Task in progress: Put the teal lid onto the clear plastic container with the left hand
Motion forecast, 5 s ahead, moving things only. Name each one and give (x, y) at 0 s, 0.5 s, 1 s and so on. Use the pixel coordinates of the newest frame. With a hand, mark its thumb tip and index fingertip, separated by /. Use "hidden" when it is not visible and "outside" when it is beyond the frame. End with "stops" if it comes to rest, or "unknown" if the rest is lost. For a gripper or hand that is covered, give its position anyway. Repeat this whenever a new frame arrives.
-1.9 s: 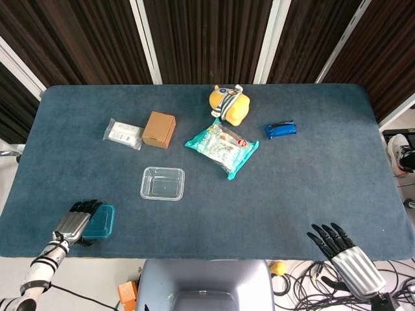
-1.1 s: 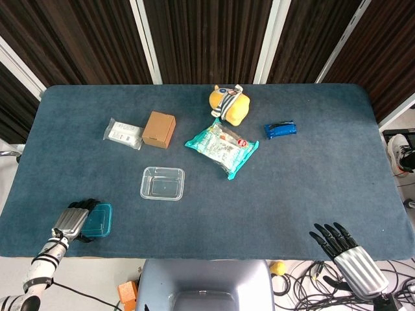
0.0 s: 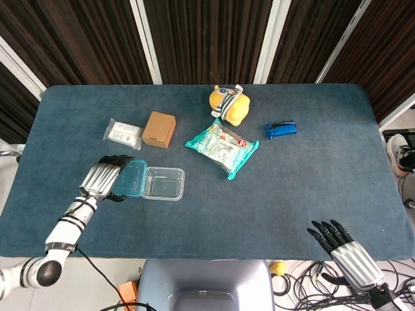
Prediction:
teal plastic lid: (123, 177) (152, 174) (165, 180) (167, 182) (166, 181) (162, 181) (160, 180) (160, 179) stops
left robot hand: (126, 197)/(134, 158) (155, 193)/(164, 157) (166, 197)/(176, 162) (169, 200)/(178, 164) (167, 199)/(176, 164) (163, 199)/(171, 164) (161, 199)/(169, 162) (162, 198)/(170, 160) (161, 198)/(169, 160) (159, 198)/(168, 162) (151, 198)/(163, 167)
right robot hand: (322, 274)/(307, 229) (325, 272)/(312, 225) (329, 273)/(316, 226) stops

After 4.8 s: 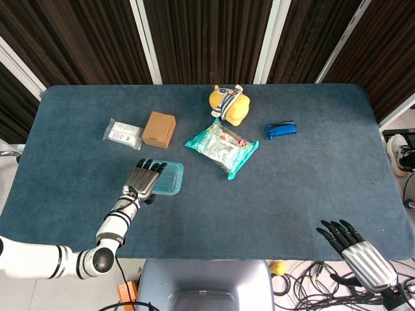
left robot hand: (154, 196)/(166, 163) (147, 200)/(159, 172) (142, 203)/(154, 175) (140, 203)/(152, 174) (151, 204)/(163, 176) (175, 208)/(190, 180) (188, 209)/(205, 185) (182, 209)/(198, 185) (176, 209)/(192, 183) (175, 209)/(192, 181) (164, 196)/(176, 169)

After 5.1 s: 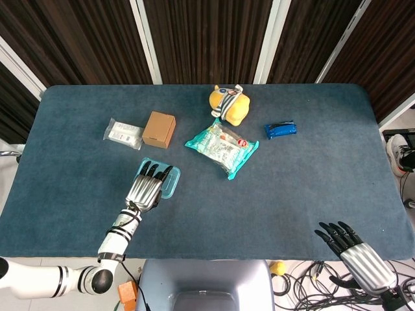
left robot hand: (161, 192)/(172, 166) (162, 196)/(174, 170) (158, 186)/(168, 161) (148, 177)/(156, 152) (149, 179)/(157, 155) (150, 181)/(158, 157) (145, 187)/(155, 161) (142, 194)/(152, 169) (143, 196)/(154, 171) (144, 196)/(154, 171) (140, 193)/(150, 165)

